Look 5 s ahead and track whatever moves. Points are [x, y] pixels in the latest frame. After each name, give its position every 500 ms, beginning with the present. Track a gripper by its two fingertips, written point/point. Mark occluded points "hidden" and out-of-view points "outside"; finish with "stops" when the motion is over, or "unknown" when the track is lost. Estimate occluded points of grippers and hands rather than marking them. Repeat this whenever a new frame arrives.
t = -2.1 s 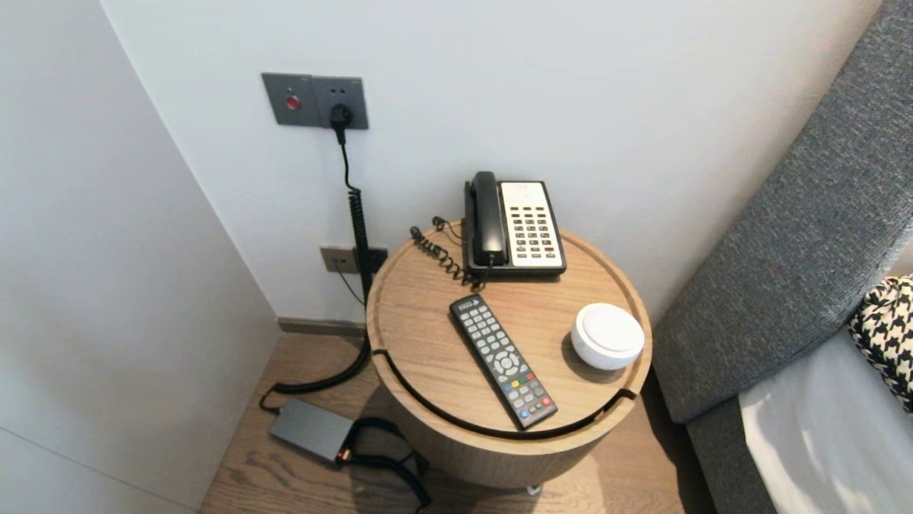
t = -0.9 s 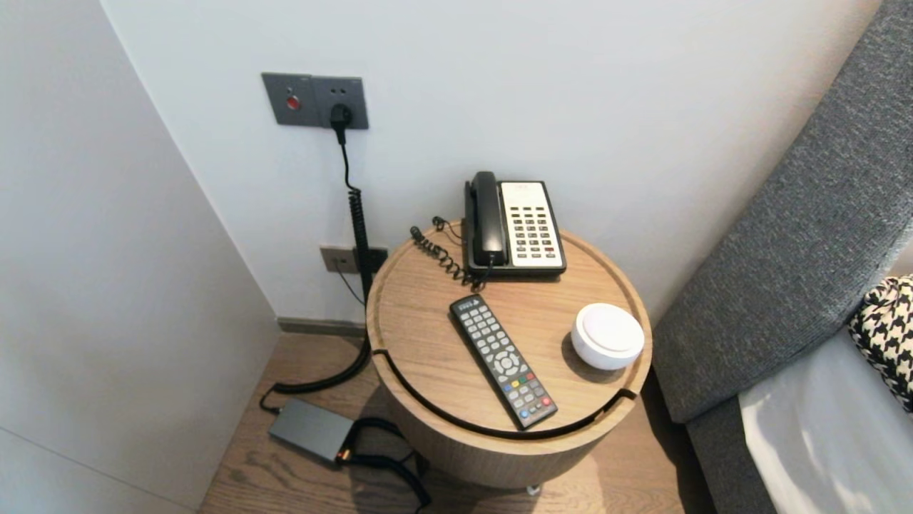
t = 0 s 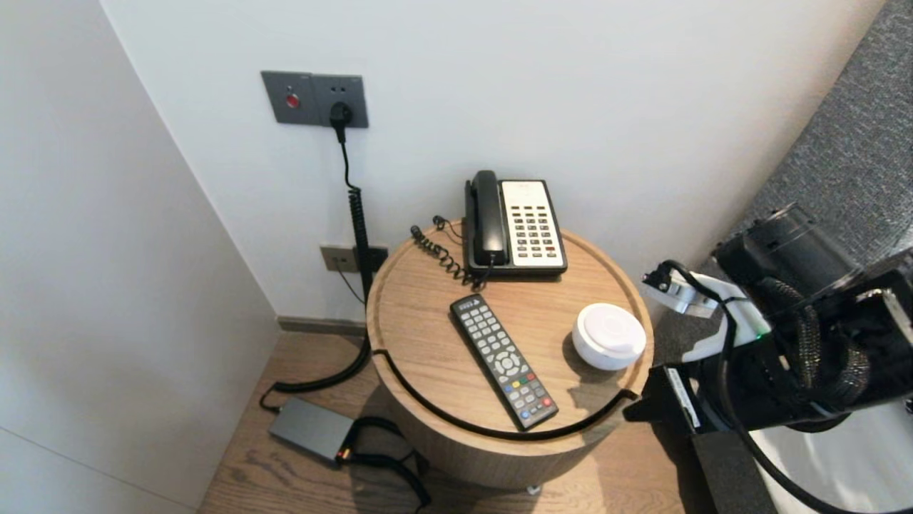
curved wooden drawer: [501, 423] [501, 423] [501, 423] [496, 442] [491, 462] [490, 473] [488, 484] stops
robot's right gripper: [626, 411]/[628, 410] [597, 419]/[599, 419] [587, 413]/[590, 413] [601, 445]/[604, 444] [614, 477]/[616, 476] outside outside outside outside outside [581, 429]/[583, 428]

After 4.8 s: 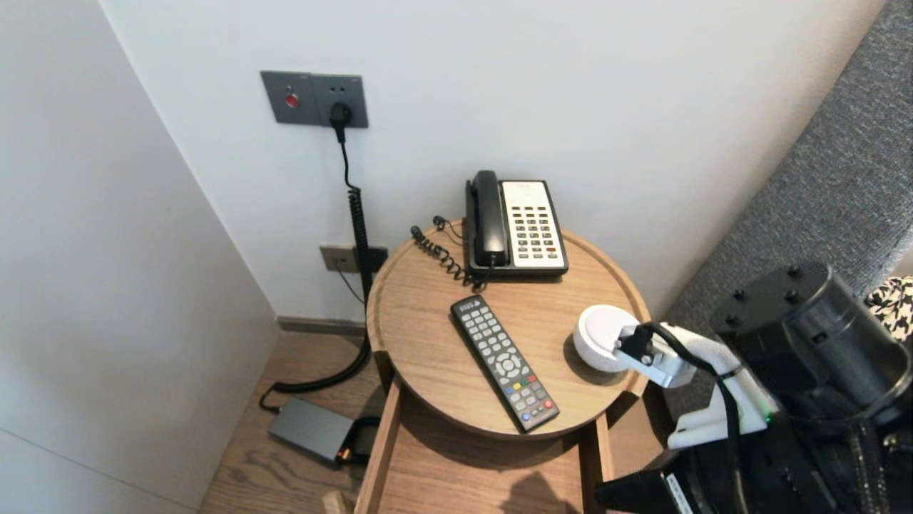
robot's right gripper: [596, 492]/[598, 490] [557, 393]/[559, 391] [533, 348]/[535, 346] [493, 339]/[516, 316] [483, 342]/[526, 303] [469, 348]/[525, 307] [461, 355]/[518, 315] [456, 357]/[514, 319] [468, 356]/[507, 330] [477, 355]/[505, 336] [473, 329]/[504, 310]

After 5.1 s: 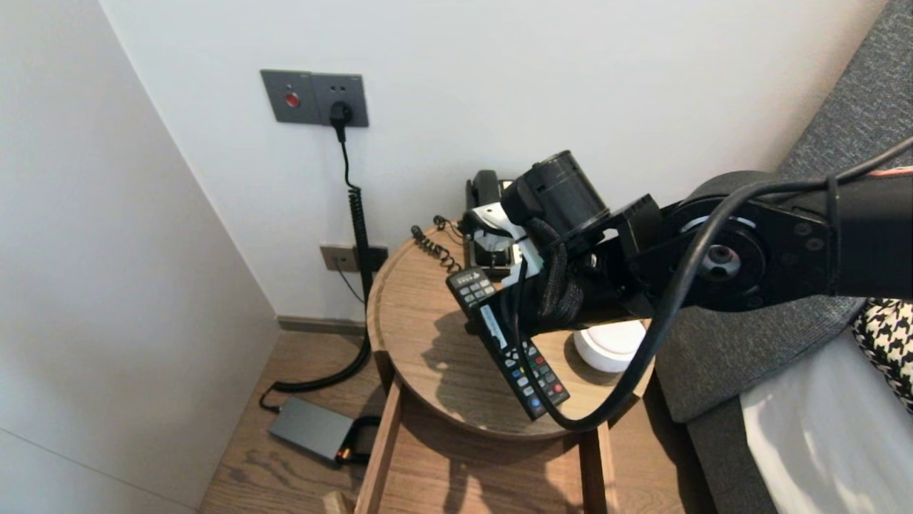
black remote control: [506, 343] [498, 414] [489, 485] [478, 513] [467, 513] [462, 513] [465, 513] [456, 496] [447, 481] [441, 481] [440, 483]
robot's right gripper: [470, 325]/[502, 306] [447, 428]/[480, 394] outside/[475, 472] outside/[465, 497] outside/[455, 500] outside/[451, 489] outside/[457, 476] [427, 491]/[457, 459] [429, 465]/[464, 444] [424, 450]/[460, 438] [426, 444]/[461, 435]

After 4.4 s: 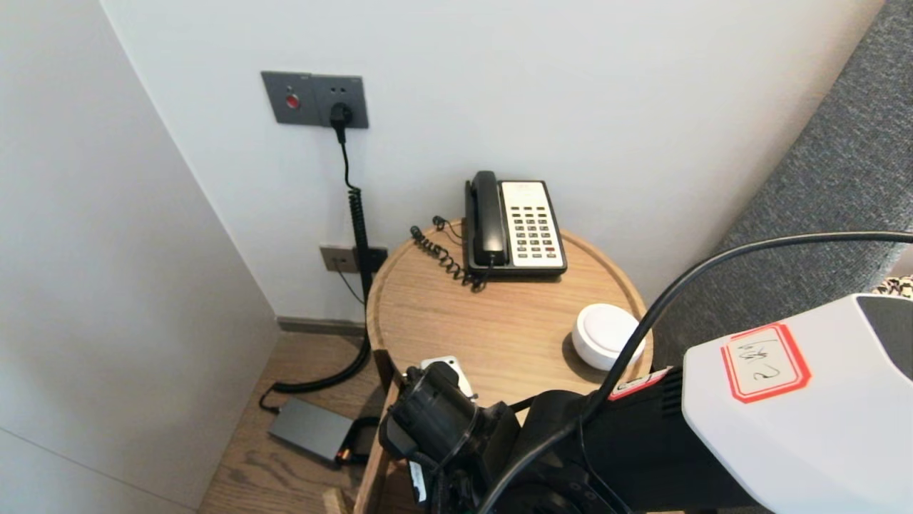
robot's right gripper: [424, 452]/[460, 439] [425, 443]/[461, 434] [428, 451]/[463, 441] [424, 451]/[459, 442] [428, 457]/[462, 448] [427, 458]/[462, 447] [419, 459]/[474, 440] [408, 445]/[476, 422] [423, 444]/[496, 421] [457, 426]/[540, 403] [527, 349]/[572, 342]

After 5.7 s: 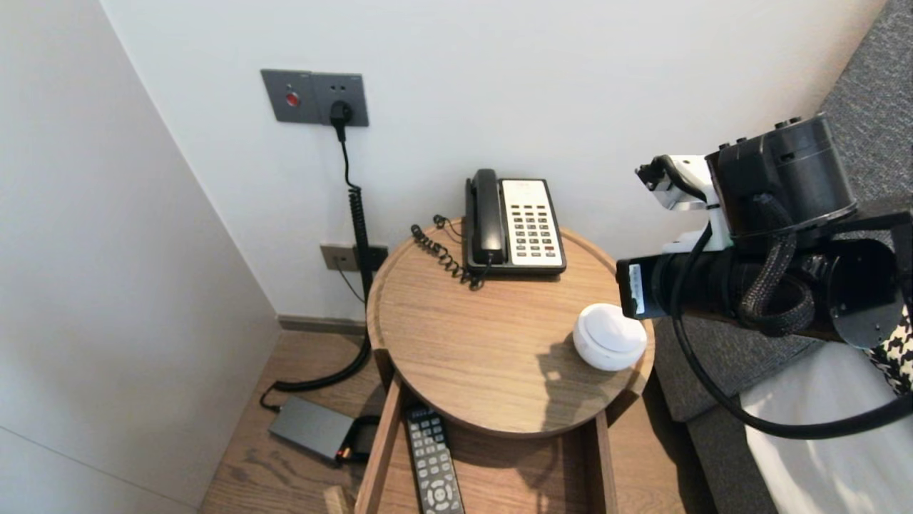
round white device: [609, 337] [609, 337] [609, 337] [609, 337] [609, 337] [609, 336] [608, 335] [611, 344] [601, 399] [585, 451] [570, 489]
robot's right gripper: [621, 275]/[624, 274] [627, 273]/[630, 272] [595, 290]/[635, 269] [586, 314]/[638, 282] [582, 344]/[638, 307] [577, 357]/[634, 318] [582, 353]/[626, 323] [585, 352]/[634, 330] [569, 392]/[632, 377] [556, 501]/[623, 472] [540, 512]/[605, 484]

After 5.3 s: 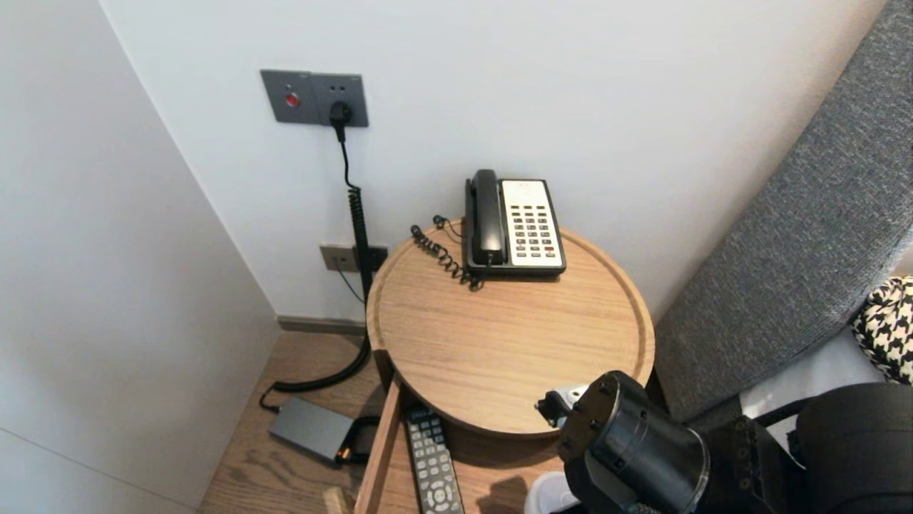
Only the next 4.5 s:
black remote control: [439, 487] [439, 487] [439, 487] [439, 487] [441, 483] [442, 480] [442, 480] [443, 476] [443, 471] [444, 466]
round white device: [562, 510] [549, 511] [537, 513] [525, 513] [523, 511] [518, 501] [513, 497] stops
robot's right gripper: outside/[598, 503] outside/[579, 511] outside/[554, 509] outside/[558, 513] outside/[551, 502] outside/[548, 493] outside/[544, 487] outside/[542, 485] [489, 512]/[552, 480] [488, 513]/[560, 476]

